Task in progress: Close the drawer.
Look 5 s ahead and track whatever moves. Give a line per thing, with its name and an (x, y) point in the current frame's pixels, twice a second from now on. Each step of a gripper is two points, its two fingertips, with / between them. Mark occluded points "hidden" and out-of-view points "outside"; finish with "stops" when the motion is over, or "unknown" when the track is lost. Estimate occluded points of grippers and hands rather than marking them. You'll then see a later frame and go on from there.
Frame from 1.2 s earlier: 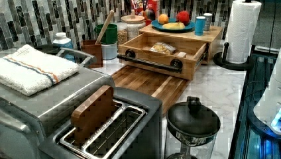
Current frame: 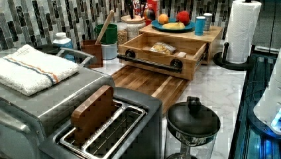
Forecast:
wooden drawer with black handle: (163, 54) (163, 54) (163, 54) (163, 54) (163, 54) (163, 54) (164, 54) (166, 52) (171, 47) (177, 42) (179, 41)
black robot gripper: (132, 18)/(142, 15) (128, 32)/(144, 27) (129, 44)/(143, 39) (136, 53)/(140, 51) (140, 62)/(141, 60) (144, 73)/(146, 71) (149, 72)/(150, 70) (152, 69)/(153, 67) (156, 64)/(158, 63) (162, 58)/(164, 56) (164, 55)/(166, 54)

